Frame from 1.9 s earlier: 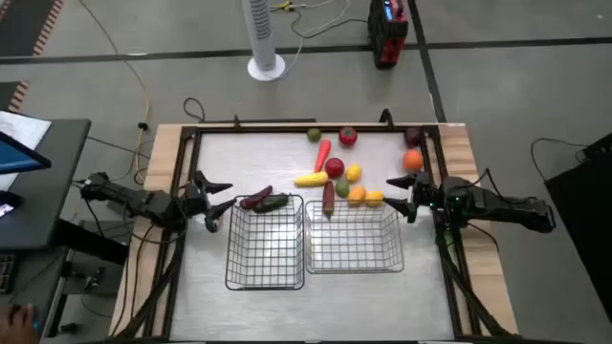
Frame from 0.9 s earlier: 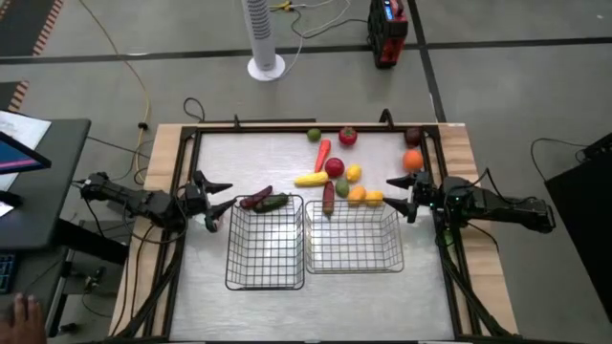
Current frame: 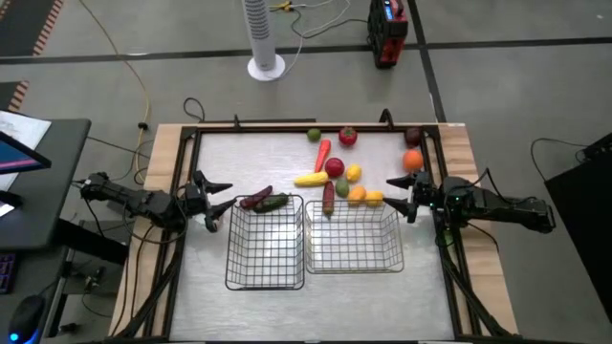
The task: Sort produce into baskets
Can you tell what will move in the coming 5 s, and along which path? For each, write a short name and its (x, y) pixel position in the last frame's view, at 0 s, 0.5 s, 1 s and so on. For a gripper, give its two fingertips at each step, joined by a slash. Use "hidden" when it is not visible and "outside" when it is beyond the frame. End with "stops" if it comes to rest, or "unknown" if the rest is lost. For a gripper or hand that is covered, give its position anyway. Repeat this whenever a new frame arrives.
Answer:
robot's left gripper: (233, 187)/(237, 200) (233, 187)/(237, 200) (233, 186)/(237, 200) (231, 184)/(235, 197) (233, 187)/(237, 201) (229, 180)/(234, 193) (217, 159)/(224, 170) (231, 152)/(238, 162) (232, 150)/(239, 160) (227, 148)/(237, 159) (226, 148)/(237, 161)
robot's right gripper: (383, 198)/(387, 181) (383, 198)/(387, 181) (383, 198)/(387, 181) (383, 195)/(387, 178) (388, 184)/(390, 168) (388, 179)/(392, 165) (387, 163)/(394, 150) (366, 146)/(378, 133) (351, 137)/(364, 121) (340, 136)/(352, 121) (341, 145)/(352, 130)

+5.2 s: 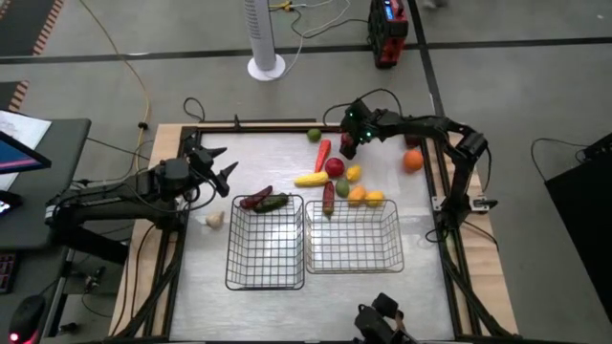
red tomato with green stem: (349, 139) (350, 142) (338, 191) (338, 216) (343, 220) (348, 224) (351, 226) (351, 226) (351, 226) (342, 253) (356, 255)
round bright red fruit: (335, 168) (335, 168) (335, 168) (335, 168) (335, 168) (335, 168) (334, 169) (333, 173) (342, 223) (342, 229) (325, 228)
robot's right gripper: (343, 147)/(354, 133) (344, 151)/(353, 138) (337, 203)/(335, 187) (338, 222)/(340, 203) (335, 190)/(343, 171) (331, 171)/(340, 154) (333, 174)/(340, 159) (330, 185)/(332, 168) (341, 233)/(343, 210) (343, 186)/(351, 164) (351, 178)/(360, 161)

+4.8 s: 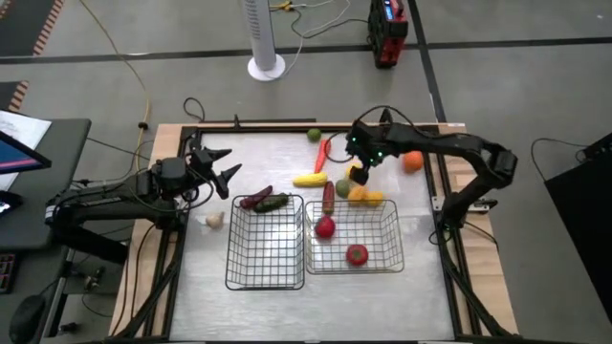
yellow lemon: (353, 173) (353, 173) (347, 179) (343, 207) (334, 251) (324, 258) stops
orange: (412, 161) (412, 161) (412, 161) (412, 161) (412, 161) (412, 161) (410, 161) (403, 163) (369, 193) (361, 219) (360, 229)
robot's right gripper: (354, 174)/(364, 157) (348, 182)/(357, 165) (349, 176)/(355, 162) (342, 219)/(343, 200) (352, 196)/(361, 176) (397, 164)/(415, 153) (404, 165)/(422, 153) (403, 168)/(417, 157) (361, 199)/(364, 185) (363, 213)/(370, 194) (383, 142)/(402, 132)

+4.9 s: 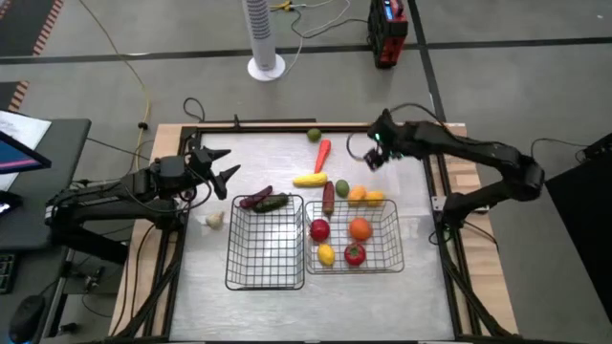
dark red apple: hidden hidden hidden (408, 141) (402, 149) (395, 158) (395, 159) (400, 162) (389, 170) (356, 197) (350, 220)
robot's right gripper: (375, 152)/(394, 140) (395, 133)/(415, 129) (398, 130)/(418, 129) (383, 147)/(402, 141) (372, 138)/(390, 129) (382, 155)/(400, 146) (384, 155)/(401, 145) (391, 165)/(408, 156) (384, 166)/(397, 156) (355, 208)/(359, 194) (351, 213)/(359, 194)

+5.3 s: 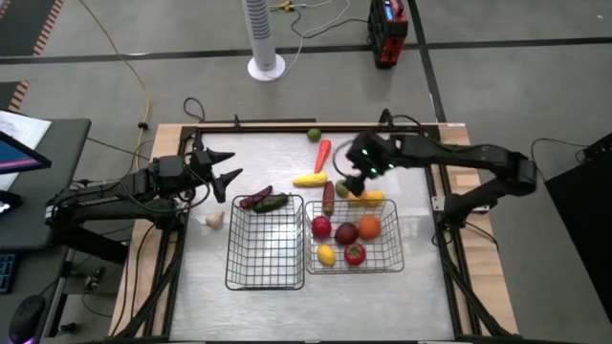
carrot: (322, 155) (322, 155) (322, 156) (323, 156) (310, 162) (281, 208) (272, 225) (270, 233) stops
robot's right gripper: (342, 183)/(352, 168) (323, 153)/(337, 140) (316, 158)/(330, 146) (322, 157)/(329, 151) (312, 160)/(313, 156) (285, 209)/(285, 202) (291, 193)/(293, 176) (310, 172)/(313, 158) (309, 185)/(312, 168) (311, 182)/(313, 170) (313, 165)/(314, 162)

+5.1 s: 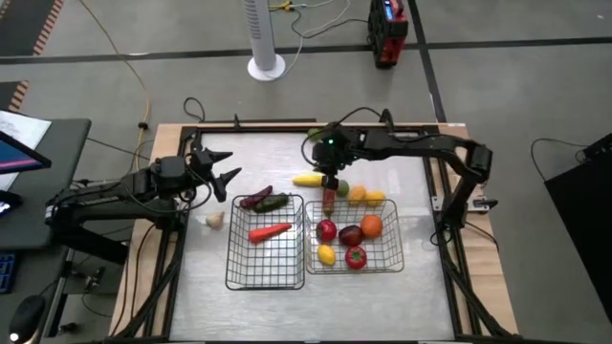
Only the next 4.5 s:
yellow corn cob: (310, 180) (309, 179) (300, 180) (286, 183) (274, 223) (266, 218) stops
robot's left gripper: (233, 154)/(241, 168) (233, 154)/(241, 168) (233, 154)/(241, 168) (233, 151)/(241, 165) (239, 163)/(245, 176) (227, 181)/(234, 193) (212, 195)/(220, 207) (206, 205)/(215, 217) (212, 215)/(217, 229) (211, 214)/(216, 228)
robot's right gripper: (315, 169)/(315, 165) (315, 187)/(316, 174) (316, 180)/(317, 171) (294, 189)/(293, 175) (287, 206)/(285, 190) (296, 182)/(297, 166) (305, 167)/(307, 151) (308, 170)/(310, 154) stops

